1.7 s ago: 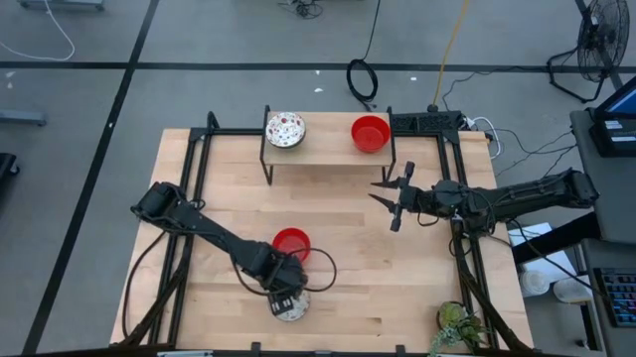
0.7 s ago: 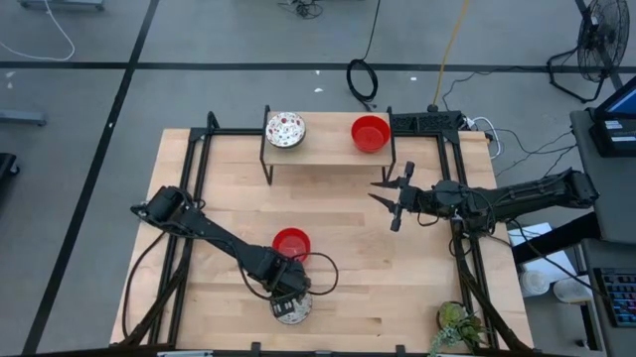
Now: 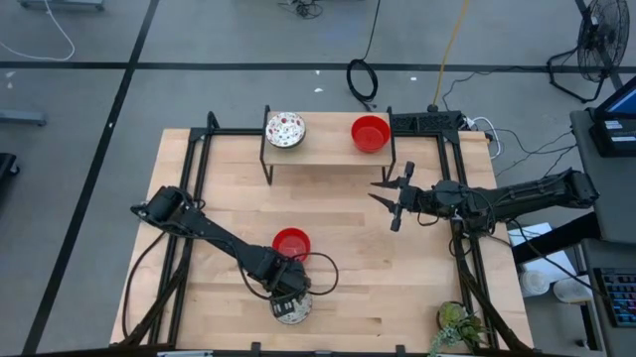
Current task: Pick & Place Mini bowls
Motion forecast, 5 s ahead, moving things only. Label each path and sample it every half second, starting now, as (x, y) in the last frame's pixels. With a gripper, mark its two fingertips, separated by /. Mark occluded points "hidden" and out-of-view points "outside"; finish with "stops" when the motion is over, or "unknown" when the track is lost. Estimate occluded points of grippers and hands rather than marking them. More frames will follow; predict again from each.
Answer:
robot's left gripper: (278, 282)/(281, 295) (279, 279)/(283, 292) (280, 277)/(284, 290) (280, 277)/(284, 290) (281, 280)/(283, 288) (282, 286)/(282, 287) (281, 286)/(282, 287) (281, 287)/(281, 287) (280, 287)/(281, 288) (280, 287)/(281, 288) (290, 284)/(290, 285)

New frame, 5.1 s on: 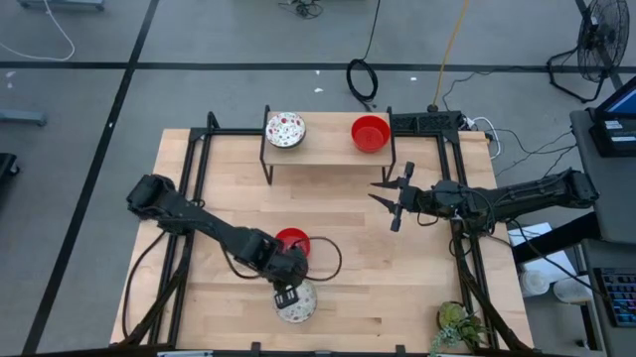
white speckled mini bowl: (295, 300) (304, 265) (301, 224) (293, 174) (278, 115) (277, 86) (280, 102) (281, 116) (284, 124) stops
robot's left gripper: (292, 281)/(292, 281) (304, 246)/(304, 247) (300, 202)/(300, 202) (291, 158)/(292, 159) (258, 80)/(259, 81) (265, 74)/(266, 74) (267, 94)/(267, 95) (267, 108)/(267, 109) (273, 117)/(273, 117) stops
robot's right gripper: (368, 193)/(370, 184) (368, 193)/(370, 184) (368, 193)/(371, 184) (369, 190)/(371, 182) (370, 185)/(373, 177) (372, 177)/(376, 169) stops

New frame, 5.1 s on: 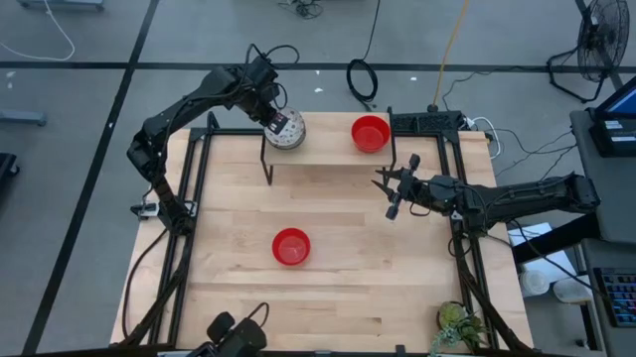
robot's left gripper: (271, 120)/(273, 121) (273, 121)/(276, 124) (269, 113)/(279, 123) (262, 97)/(273, 107) (276, 125)/(279, 139) (279, 178)/(281, 193) (250, 228)/(260, 237) (268, 239)/(278, 246) (267, 238)/(278, 245) (266, 239)/(277, 245) (271, 243)/(274, 245)

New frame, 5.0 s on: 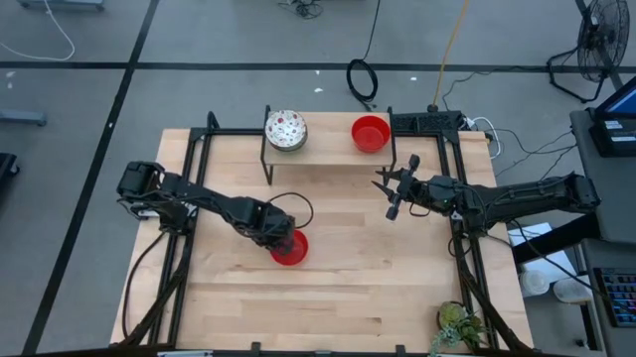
red mini bowl: (289, 247) (304, 245) (313, 209) (322, 173) (329, 145) (331, 144) (332, 149) (329, 159) (341, 141) (352, 105) (370, 112)
robot's left gripper: (271, 243)/(274, 245) (295, 231)/(296, 231) (315, 180)/(315, 180) (320, 133)/(320, 133) (322, 128)/(322, 128) (322, 128)/(323, 129) (324, 135)/(327, 140) (324, 140)/(327, 150) (298, 153)/(299, 163) (295, 158)/(296, 168) (293, 156)/(294, 165)
robot's right gripper: (372, 180)/(375, 172) (372, 180)/(375, 172) (372, 180)/(375, 172) (362, 179)/(366, 168) (334, 169)/(347, 149) (344, 149)/(354, 140) (347, 145)/(347, 145) (344, 153)/(344, 153) (354, 122)/(354, 122) (361, 84)/(361, 84) (383, 98)/(383, 98)

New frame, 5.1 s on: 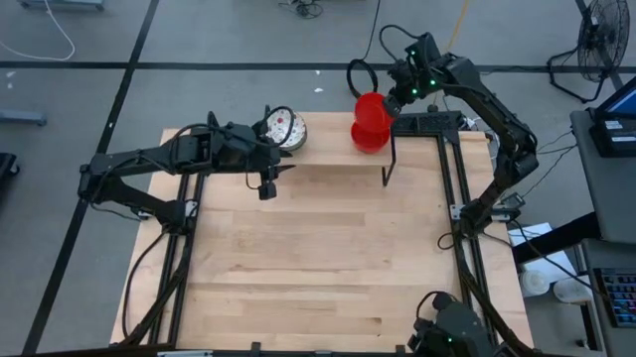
red mini bowl: (374, 113) (371, 127) (372, 132) stops
robot's left gripper: (294, 155)/(295, 164) (294, 153)/(295, 162) (294, 153)/(295, 162) (294, 153)/(295, 162) (275, 149)/(277, 159) (224, 139)/(228, 148) (223, 146)/(226, 154) (238, 156)/(241, 164) (253, 173)/(255, 180) (252, 175)/(254, 182) (246, 181)/(247, 188)
robot's right gripper: (382, 100)/(382, 100) (379, 114)/(379, 114) (380, 118)/(380, 118) (378, 120)/(383, 115) (392, 105)/(402, 94) (435, 143)/(444, 133) (434, 165)/(442, 161) (413, 160)/(414, 148) (401, 172)/(403, 160) (387, 194)/(392, 180) (400, 203)/(405, 186)

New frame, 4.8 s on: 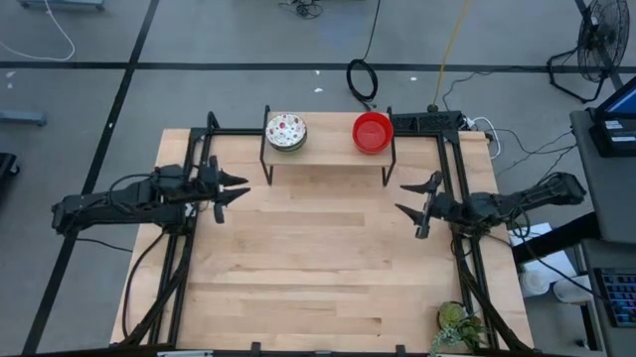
robot's left gripper: (251, 180)/(252, 188) (244, 185)/(245, 193) (250, 190)/(251, 197) (252, 194)/(252, 202) stops
robot's right gripper: (395, 203)/(399, 187) (404, 202)/(409, 186) (403, 207)/(407, 192) (400, 210)/(404, 195) (399, 228)/(399, 212) (398, 219)/(401, 203) stops

